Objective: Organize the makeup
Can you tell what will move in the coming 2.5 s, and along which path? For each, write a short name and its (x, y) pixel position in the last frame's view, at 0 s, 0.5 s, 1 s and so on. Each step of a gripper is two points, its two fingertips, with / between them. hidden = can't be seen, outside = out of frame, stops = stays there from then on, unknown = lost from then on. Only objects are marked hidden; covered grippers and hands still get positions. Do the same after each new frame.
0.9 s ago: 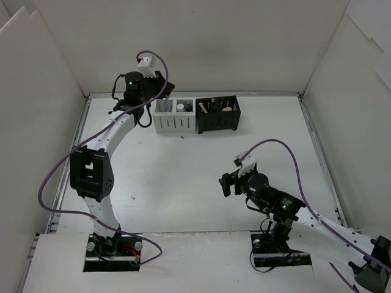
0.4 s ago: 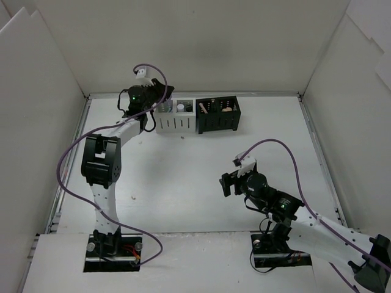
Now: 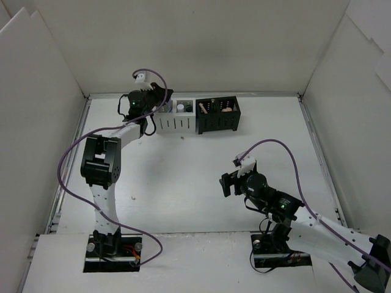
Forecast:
robot's left gripper: (171, 90)/(172, 90) (169, 94)/(171, 93) (166, 90)/(172, 89) (149, 87)/(168, 85) (99, 144)/(125, 139) (71, 174)/(97, 165)
robot's right gripper: (220, 180)/(236, 172) (220, 180)/(236, 172) (220, 180)/(236, 172) (228, 168)/(248, 161) (246, 159)/(271, 156) (257, 160)/(281, 160)

